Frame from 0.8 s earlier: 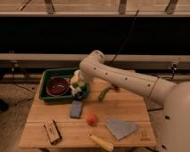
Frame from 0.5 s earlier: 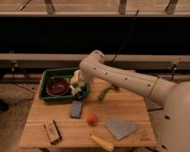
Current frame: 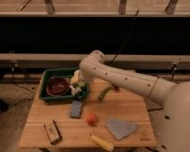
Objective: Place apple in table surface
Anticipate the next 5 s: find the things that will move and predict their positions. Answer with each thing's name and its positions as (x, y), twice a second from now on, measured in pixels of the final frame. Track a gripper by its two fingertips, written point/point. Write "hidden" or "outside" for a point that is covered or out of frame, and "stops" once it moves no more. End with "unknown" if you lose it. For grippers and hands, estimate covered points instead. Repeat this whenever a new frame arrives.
red apple: (92, 119) (92, 119) (92, 119) (92, 119) (92, 119) (92, 119) (92, 119) (92, 119) (92, 119) (92, 119) (94, 114)
robot's right gripper: (91, 87)/(72, 87) (91, 87)/(72, 87) (91, 87)/(72, 87) (91, 87)/(72, 87) (92, 88)/(73, 89) (99, 99)/(80, 101) (102, 109)/(82, 112) (102, 113)/(82, 117) (102, 116)/(82, 119) (99, 119)/(84, 122) (93, 119)/(89, 120)

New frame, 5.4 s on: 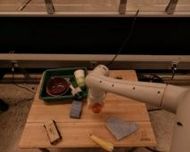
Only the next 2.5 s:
red apple: (96, 108) (102, 105) (108, 103) (112, 102) (112, 106) (111, 106)
robot's right gripper: (95, 111)/(94, 111) (107, 100)/(106, 100) (110, 99)/(109, 99) (112, 105)/(107, 105) (117, 108)/(102, 107) (119, 108)/(100, 107)

